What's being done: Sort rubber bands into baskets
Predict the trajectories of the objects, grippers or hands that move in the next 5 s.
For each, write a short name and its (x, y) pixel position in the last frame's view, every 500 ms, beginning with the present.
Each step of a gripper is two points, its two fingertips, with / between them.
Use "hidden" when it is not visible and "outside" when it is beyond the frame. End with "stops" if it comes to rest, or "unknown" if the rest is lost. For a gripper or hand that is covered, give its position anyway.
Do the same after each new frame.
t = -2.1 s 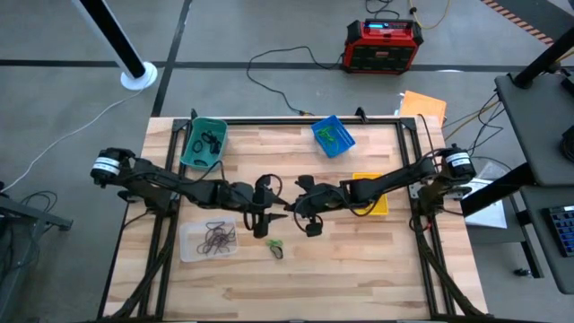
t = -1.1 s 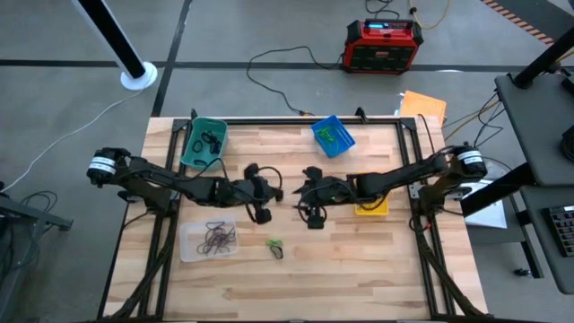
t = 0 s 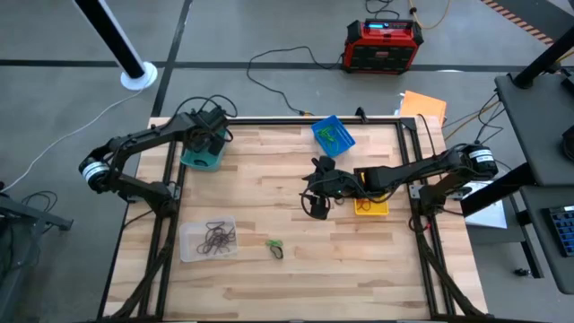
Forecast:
thin purple rubber band: (339, 199) (339, 199) (339, 199) (339, 199) (339, 199) hidden hidden (289, 198) (290, 199) (290, 200) hidden
robot's left gripper: (195, 134)/(198, 136) (242, 156)/(246, 162) (273, 210)/(272, 219) (274, 210)/(273, 219) (274, 210)/(274, 219) (278, 200)/(279, 208) (280, 198)/(281, 207) (283, 194)/(285, 210) (293, 190)/(297, 207) (296, 197)/(296, 197) (256, 216)/(256, 216)
robot's right gripper: (300, 193)/(302, 181) (311, 190)/(315, 179) (331, 190)/(338, 182) (329, 194)/(334, 185) (333, 199)/(337, 190) (332, 196)/(332, 196) (311, 193)/(311, 193) (291, 196)/(291, 196) (288, 194)/(288, 194) (289, 195)/(289, 193) (296, 196)/(296, 184)

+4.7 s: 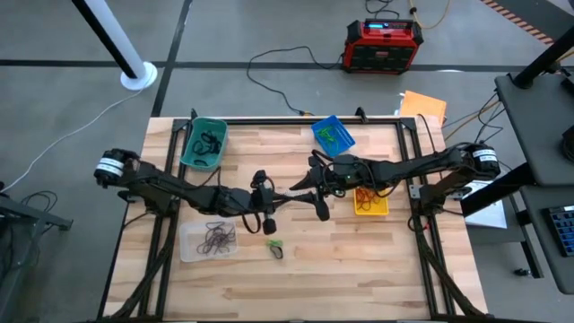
thin purple rubber band: (291, 200) hidden hidden hidden (205, 241) stops
robot's left gripper: (292, 199)/(292, 199) (224, 215)/(224, 215) (210, 238)/(210, 238) (209, 240)/(209, 241) (230, 226)/(231, 236) (281, 223)/(278, 234) (283, 243)/(280, 252) (280, 244)/(278, 250) (280, 248)/(280, 249) (290, 233)/(290, 233) (261, 163)/(261, 163)
robot's right gripper: (291, 198)/(290, 191) (296, 197)/(296, 184) (298, 198)/(298, 185) (298, 198)/(298, 185) (305, 207)/(305, 194) (323, 211)/(323, 198) (334, 204)/(335, 191) (332, 207)/(333, 194) (332, 206)/(332, 194) (331, 207)/(331, 194) (323, 211)/(322, 198)

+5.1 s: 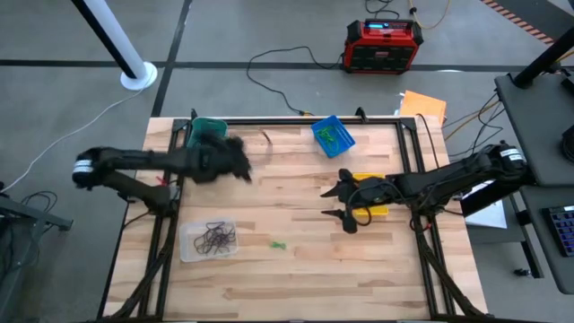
robot's left gripper: (237, 142)/(237, 142) (199, 130)/(199, 130) (204, 132)/(210, 135) (262, 213)/(262, 221) (275, 242)/(274, 250) (277, 243)/(276, 250) (277, 247)/(277, 247) (275, 241)/(275, 241) (278, 245)/(278, 252) (278, 247)/(278, 248) (288, 231)/(288, 231)

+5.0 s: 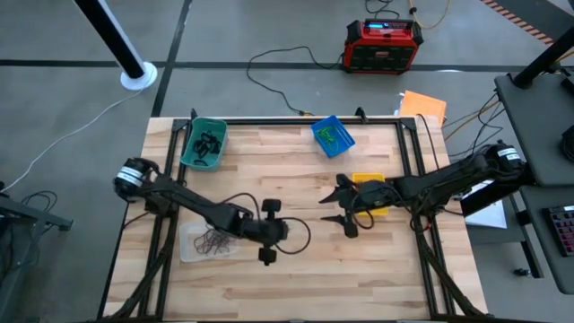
robot's left gripper: (288, 231)/(288, 231) (298, 224)/(298, 224) (299, 223)/(299, 223) (299, 218)/(299, 220) (289, 188)/(291, 199) (287, 188)/(289, 199) (290, 196)/(291, 207) (269, 189)/(269, 201) (227, 174)/(229, 186) (217, 170)/(219, 181) (224, 175)/(225, 185)
robot's right gripper: (321, 218)/(319, 204) (309, 227)/(307, 213) (295, 224)/(294, 212) (297, 218)/(297, 218) (318, 161)/(318, 161) (332, 127)/(332, 126) (328, 131)/(332, 127) (320, 151)/(323, 144) (346, 163)/(347, 157) (362, 178)/(362, 173) (365, 182)/(365, 179)

